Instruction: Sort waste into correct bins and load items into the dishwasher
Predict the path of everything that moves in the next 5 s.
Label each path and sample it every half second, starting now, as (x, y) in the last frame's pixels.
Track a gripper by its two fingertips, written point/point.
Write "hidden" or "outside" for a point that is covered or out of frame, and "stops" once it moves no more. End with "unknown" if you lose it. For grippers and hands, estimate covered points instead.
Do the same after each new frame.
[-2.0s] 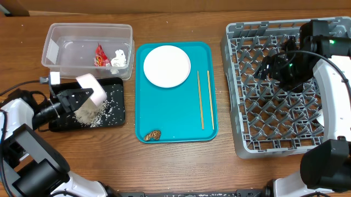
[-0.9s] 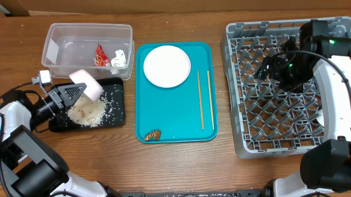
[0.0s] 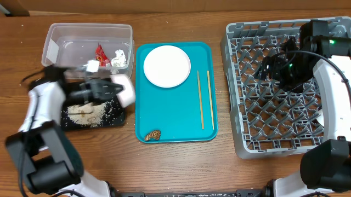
small pink bowl: (123, 90) (173, 101) (177, 102) (183, 100) (179, 98) (179, 100) (179, 99) (181, 102) (197, 89) (256, 29) (329, 25)
robot's left gripper: (126, 87)/(126, 87) (182, 105)/(182, 105) (177, 104)/(186, 108) (139, 85)/(154, 86) (106, 87)/(127, 81) stops
robot's right gripper: (255, 77)/(278, 86) (255, 77)/(278, 86) (255, 77)/(279, 86) (231, 69)/(253, 74) (193, 88)/(215, 85) (190, 99)/(207, 98) (191, 102)/(201, 102) (193, 105)/(201, 104) (206, 96)/(206, 96) (291, 23)/(291, 23) (346, 35)/(346, 35)

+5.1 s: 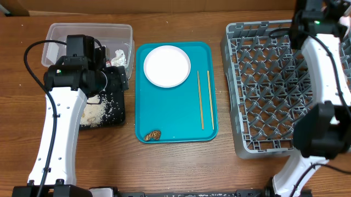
small pink bowl: (339, 25) (329, 43) (307, 48) (293, 58) (291, 61) (291, 61) (289, 62) (290, 61) (288, 62) (285, 62) (284, 62)
robot's right gripper: (342, 38)/(342, 38) (328, 61)/(328, 61) (309, 60)/(309, 60) (285, 75)/(290, 77) (278, 74)/(285, 76) (270, 70)/(282, 73) (258, 71)/(261, 71) (283, 70)/(283, 70) (297, 60)/(298, 60) (262, 65)/(268, 66) (259, 70)/(265, 70)

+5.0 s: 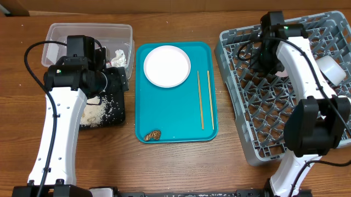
small pink bowl: (284, 62) (273, 62) (276, 61) stops
pale pink plate: (167, 66) (167, 66) (167, 66) (167, 66) (167, 66) (167, 66) (167, 66) (167, 66) (167, 66) (178, 60) (207, 45)
robot's right gripper: (260, 69)/(266, 70) (292, 70)/(296, 71) (258, 72)/(264, 74) (248, 96)/(254, 97) (240, 105)/(246, 106) (236, 106)/(242, 107) (241, 88)/(249, 90) (213, 43)/(226, 45) (183, 72)/(196, 71) (188, 83)/(189, 83) (209, 65)/(209, 65)

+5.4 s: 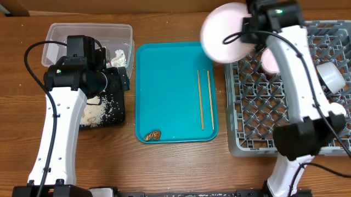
pale pink plate: (229, 33) (250, 40) (261, 47) stops
robot's right gripper: (265, 34)/(265, 34) (299, 33)/(299, 33) (285, 54)/(285, 54) (260, 47)/(288, 56) (226, 57)/(251, 63) (195, 95)/(215, 94) (195, 102)/(211, 103) (190, 111)/(203, 110) (195, 113)/(204, 113) (200, 115)/(203, 116) (201, 116)/(203, 117)

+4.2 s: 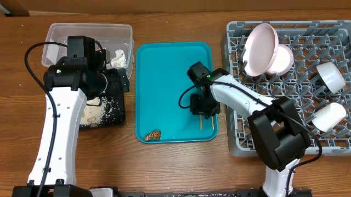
wooden chopstick: (200, 100) (201, 101) (201, 101) (219, 91) (243, 81) (246, 91) (244, 93) (242, 99) stops
robot's right gripper: (197, 114)/(204, 115) (200, 116)/(203, 116) (202, 117)/(202, 117) (211, 99)/(211, 99) (250, 93)/(250, 93) (247, 107)/(248, 107) (240, 106)/(250, 107) (230, 84)/(243, 84) (199, 89)/(212, 87) (199, 100)/(212, 99) (200, 105)/(213, 104)

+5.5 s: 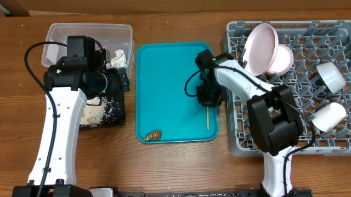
wooden chopstick: (208, 101) (205, 102) (209, 85) (243, 85) (243, 99) stops
robot's left gripper: (105, 89)/(129, 83) (105, 89)/(129, 83) (105, 89)/(129, 83) (105, 89)/(129, 83) (105, 89)/(129, 83) (107, 89)/(133, 83) (134, 104)/(161, 107) (141, 127)/(165, 132) (142, 132)/(163, 137) (148, 134)/(158, 137) (152, 134)/(155, 135)
robot's right gripper: (206, 107)/(210, 107) (206, 108)/(206, 108) (210, 88)/(210, 88) (244, 89)/(244, 89) (239, 99)/(244, 99) (248, 71)/(272, 76) (273, 75)/(300, 90) stops

